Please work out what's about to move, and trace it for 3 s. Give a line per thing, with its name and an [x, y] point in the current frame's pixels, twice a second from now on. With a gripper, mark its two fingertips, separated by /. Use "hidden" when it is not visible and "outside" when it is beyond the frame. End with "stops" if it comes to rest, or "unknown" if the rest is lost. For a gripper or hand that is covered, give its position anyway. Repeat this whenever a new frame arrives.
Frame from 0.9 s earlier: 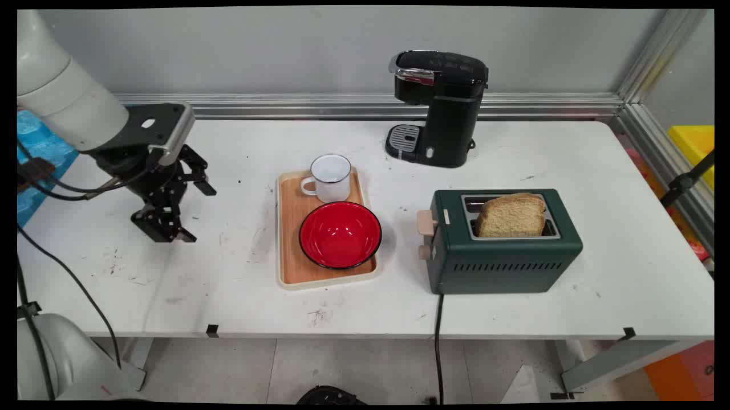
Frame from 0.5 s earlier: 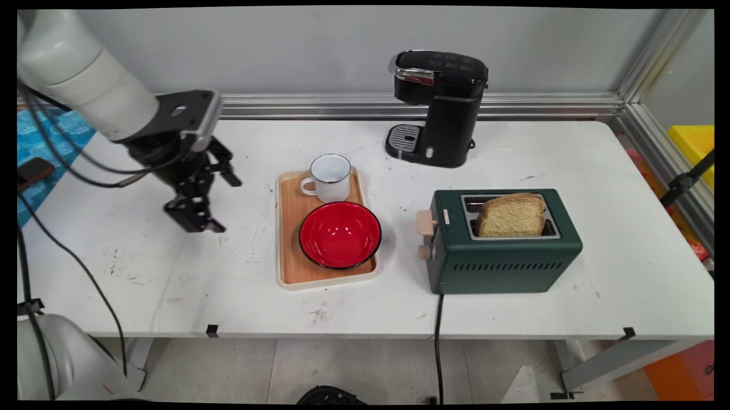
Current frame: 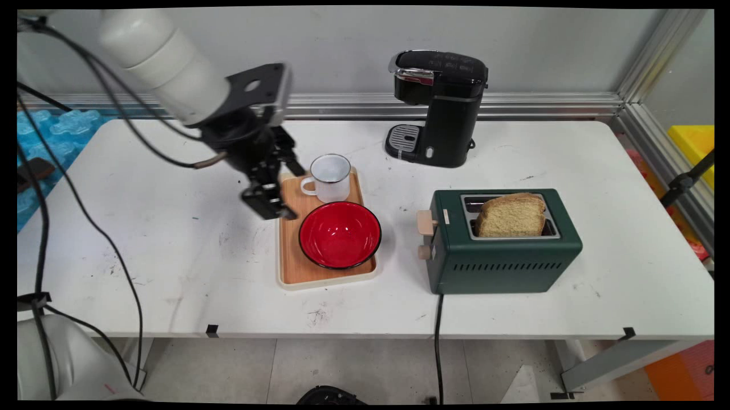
slice of bread: [511, 220] [511, 220] [511, 220] [512, 221] [512, 223] [513, 232] [513, 240]
beige toaster lever: [425, 222] [425, 222] [425, 223] [425, 224] [424, 226] [423, 233] [422, 239]
robot gripper: [295, 218]/[303, 174] [365, 202]/[365, 189] [395, 207]/[394, 200] [416, 216]/[415, 210] [434, 225]/[433, 219] [430, 231]/[429, 226] [427, 237]/[425, 231]

